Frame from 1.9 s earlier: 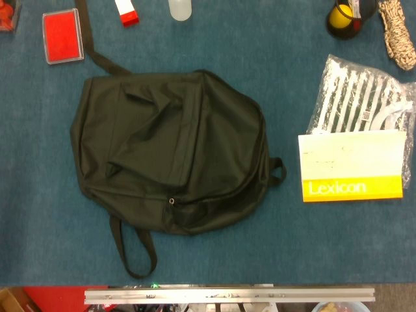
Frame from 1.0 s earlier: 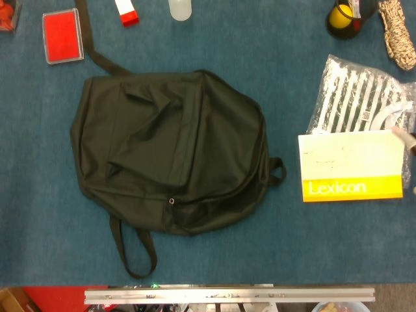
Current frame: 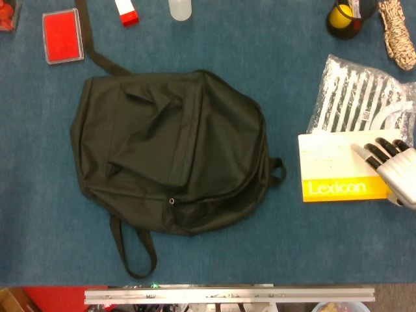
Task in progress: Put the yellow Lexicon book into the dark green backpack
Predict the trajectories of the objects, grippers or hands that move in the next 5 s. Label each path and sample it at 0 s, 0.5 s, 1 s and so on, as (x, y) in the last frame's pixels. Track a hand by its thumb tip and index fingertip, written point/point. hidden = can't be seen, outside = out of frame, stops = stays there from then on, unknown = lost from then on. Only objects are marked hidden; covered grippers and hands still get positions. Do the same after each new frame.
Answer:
yellow and white Lexicon book: (350, 165) (348, 170) (348, 173) (348, 171) (348, 171) (347, 166) (329, 152) (316, 139) (309, 135) (313, 123) (349, 107)
right robot hand: (387, 194)/(352, 146) (390, 200)/(353, 154) (391, 202)/(354, 162) (389, 200)/(354, 159) (386, 205)/(349, 168) (380, 192)/(346, 153) (365, 169)/(342, 138) (350, 145)/(333, 122) (340, 136)/(333, 122) (345, 120)/(343, 107) (386, 91)/(381, 77)

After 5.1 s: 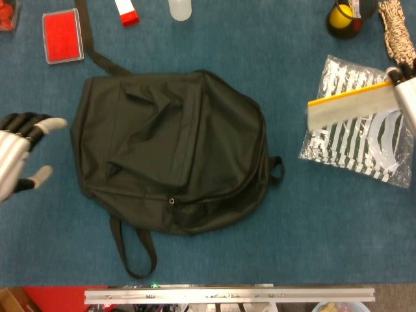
yellow and white Lexicon book: (356, 104) (384, 82) (403, 77) (405, 78) (409, 79) (411, 79) (411, 79) (404, 78) (377, 81) (344, 80) (302, 91)
dark green backpack: (171, 152) (171, 152) (171, 152) (171, 152) (171, 152) (171, 152) (171, 152) (171, 148) (168, 135) stops
left robot hand: (50, 168)/(65, 123) (116, 181)/(148, 147) (167, 198)/(206, 170) (193, 203)/(237, 165) (218, 208)/(263, 170) (227, 196)/(266, 152) (224, 187)/(258, 138) (208, 160)/(222, 139) (179, 131)/(184, 117) (179, 138)/(184, 125) (179, 136)/(184, 123)
right robot hand: (394, 85)/(389, 71) outside outside outside outside outside outside outside outside (395, 72)/(388, 63) (356, 94)/(350, 85)

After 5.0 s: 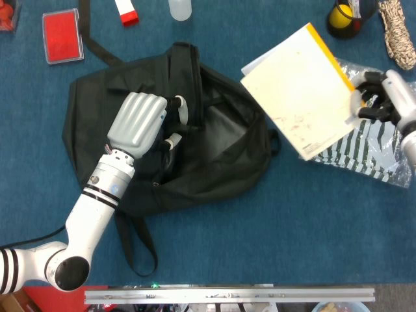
yellow and white Lexicon book: (302, 91) (276, 99) (256, 106) (238, 103) (227, 100) (221, 116) (224, 124) (207, 133) (192, 139) (181, 138) (181, 133)
dark green backpack: (166, 133) (166, 135) (167, 138) (168, 140) (168, 140) (168, 141) (168, 144) (168, 146) stops
left robot hand: (179, 136)/(184, 123) (182, 137)/(186, 123) (184, 142)/(188, 128) (184, 147)/(189, 133) (182, 146)/(187, 132) (180, 144)/(185, 129) (182, 146)/(187, 131) (184, 148)/(189, 133) (183, 147)/(188, 132) (180, 145)/(185, 130) (180, 147)/(186, 127)
right robot hand: (356, 94)/(350, 85) (323, 105)/(318, 98) (299, 113)/(295, 107) (281, 112)/(277, 105) (270, 111)/(265, 104) (263, 123)/(260, 116) (267, 128)/(263, 122) (248, 131)/(244, 125) (230, 136)/(226, 129) (223, 139)/(218, 125) (241, 132)/(235, 102)

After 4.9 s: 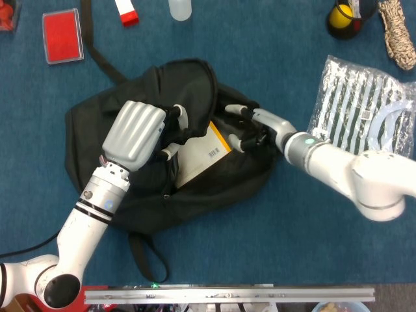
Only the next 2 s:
left robot hand: (179, 145)/(183, 128) (183, 153)/(199, 120) (184, 155)/(207, 96) (160, 137)/(174, 75) (118, 111)/(120, 48)
right robot hand: (231, 136)/(226, 108) (290, 112)/(285, 73) (379, 83)/(380, 34) (413, 83)/(415, 36) outside

